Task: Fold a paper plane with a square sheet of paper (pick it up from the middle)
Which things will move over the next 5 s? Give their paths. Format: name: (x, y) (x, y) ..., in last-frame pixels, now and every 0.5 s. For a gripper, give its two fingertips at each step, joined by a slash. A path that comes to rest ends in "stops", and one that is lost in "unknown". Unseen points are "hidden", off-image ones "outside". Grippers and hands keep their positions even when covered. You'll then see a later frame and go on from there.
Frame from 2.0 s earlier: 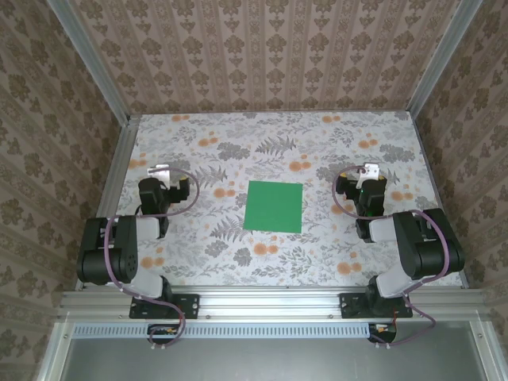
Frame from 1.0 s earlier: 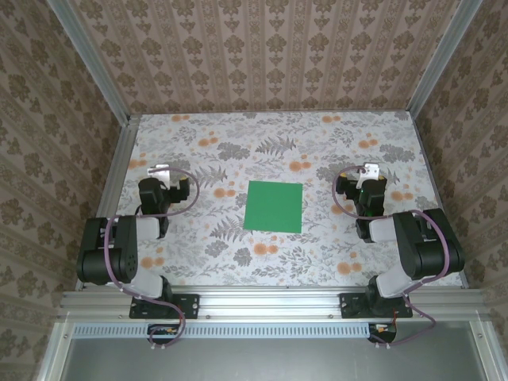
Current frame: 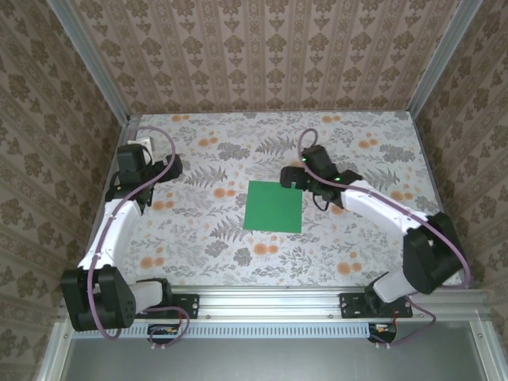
green paper sheet: (274, 206) (274, 206) (273, 207) (291, 219) (291, 219) (291, 219) (291, 219) (291, 219) (289, 216) (275, 207) (261, 199)
robot's left gripper: (146, 167)/(174, 160) (145, 169)/(173, 161) (143, 175)/(170, 165) (142, 176)/(169, 165) (141, 176)/(169, 165) (142, 177)/(169, 166) (142, 178)/(169, 167) (142, 178)/(169, 167) (142, 178)/(169, 167) (147, 178)/(173, 167) (188, 180)/(212, 172)
robot's right gripper: (287, 175)/(314, 178) (248, 193)/(273, 193) (238, 206)/(261, 201) (259, 223)/(282, 212) (277, 208)/(305, 201) (278, 221)/(304, 213) (277, 223)/(302, 216) (278, 223)/(301, 217) (281, 222)/(301, 217) (281, 217)/(290, 215) (256, 192)/(262, 194)

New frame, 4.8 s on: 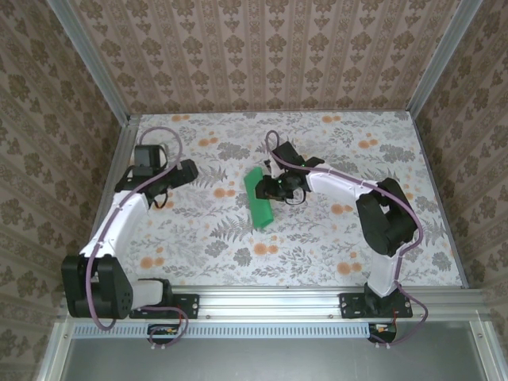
robot's left gripper: (166, 179)/(191, 170) (214, 189)/(233, 184) (228, 186)/(243, 180) (230, 188)/(244, 183) (240, 196)/(250, 192) (243, 196)/(252, 192) (245, 195)/(253, 191) (253, 192)/(256, 191) (255, 195)/(256, 194) stops
robot's right gripper: (258, 196)/(265, 197) (263, 197)/(269, 200) (266, 201)/(272, 203) stops

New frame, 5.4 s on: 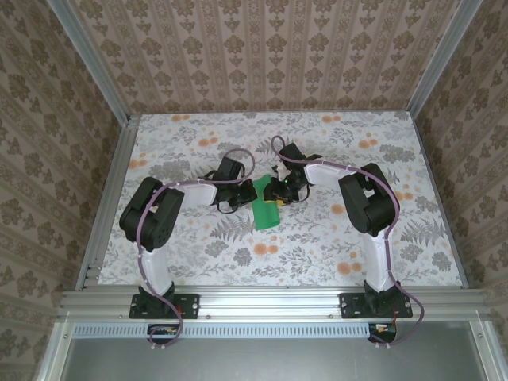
robot's right gripper: (266, 201)/(274, 203) (273, 194)/(286, 197) (264, 193)/(270, 194) (265, 198)/(269, 199) (267, 202)/(271, 203) (270, 203)/(274, 204) (274, 213)/(276, 213) (276, 223)/(277, 224) (278, 226)/(279, 226) (270, 196)/(272, 197) (268, 188)/(270, 189)

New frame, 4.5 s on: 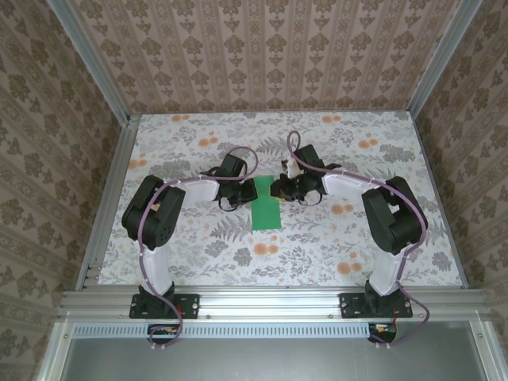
robot's left gripper: (254, 198)/(254, 198) (254, 198)/(254, 198) (254, 198)/(254, 198) (254, 198)/(254, 198) (254, 198)/(254, 198) (254, 198)/(254, 198) (253, 199)/(253, 199) (249, 203)/(250, 203) (250, 203)/(250, 202) (261, 185)/(261, 185) (262, 192)/(262, 192)
robot's right gripper: (270, 195)/(272, 196) (268, 188)/(270, 189) (269, 187)/(272, 188) (271, 183)/(272, 184) (271, 177)/(272, 178) (271, 175)/(273, 176) (271, 184)/(273, 185) (268, 200)/(271, 201) (269, 206)/(271, 207) stops

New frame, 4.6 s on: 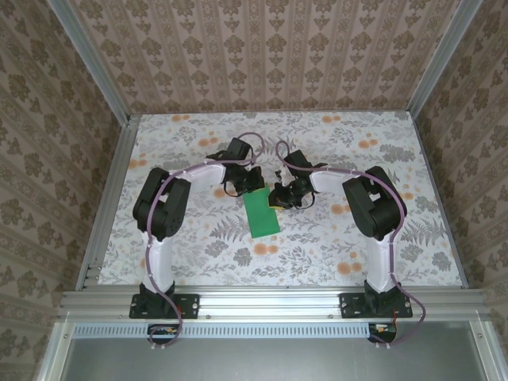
green paper sheet: (260, 211) (260, 211) (260, 211) (260, 211) (260, 211) (260, 211) (258, 212) (255, 212) (257, 210) (262, 206) (269, 204)
robot's left gripper: (262, 187)/(262, 187) (262, 192)/(262, 192) (261, 193)/(261, 192) (261, 192)/(261, 192) (261, 192)/(261, 192) (261, 192)/(262, 192) (252, 189)/(257, 187) (217, 209)/(230, 201) (216, 214)/(231, 205) (235, 214)/(249, 209) (276, 215)/(278, 214)
robot's right gripper: (269, 207)/(271, 207) (269, 207)/(271, 207) (265, 209)/(267, 209) (271, 218)/(273, 218) (278, 230)/(280, 231) (270, 216)/(272, 216) (270, 228)/(272, 229) (246, 219)/(251, 220) (247, 199)/(252, 199) (272, 191)/(278, 192) (281, 195)/(283, 195)

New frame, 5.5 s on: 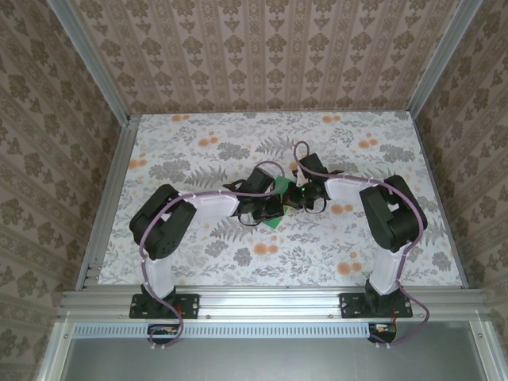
green paper sheet: (276, 202) (278, 202) (278, 199) (279, 197) (280, 195) (281, 194) (279, 196) (274, 199) (268, 202) stops
robot's left gripper: (281, 214)/(281, 214) (280, 218)/(280, 218) (279, 218)/(279, 218) (278, 217)/(278, 217) (278, 217)/(278, 217) (279, 217)/(279, 217) (276, 220)/(278, 219) (241, 204)/(254, 198) (225, 211)/(239, 202) (233, 212)/(244, 206) (252, 213)/(257, 211)
robot's right gripper: (283, 204)/(283, 204) (284, 206)/(284, 206) (283, 203)/(284, 203) (287, 194)/(288, 194) (294, 184)/(294, 184) (299, 176)/(299, 176) (308, 169)/(309, 170) (287, 185)/(295, 187) (277, 192)/(284, 192) (272, 195)/(276, 195) (268, 223)/(269, 223)

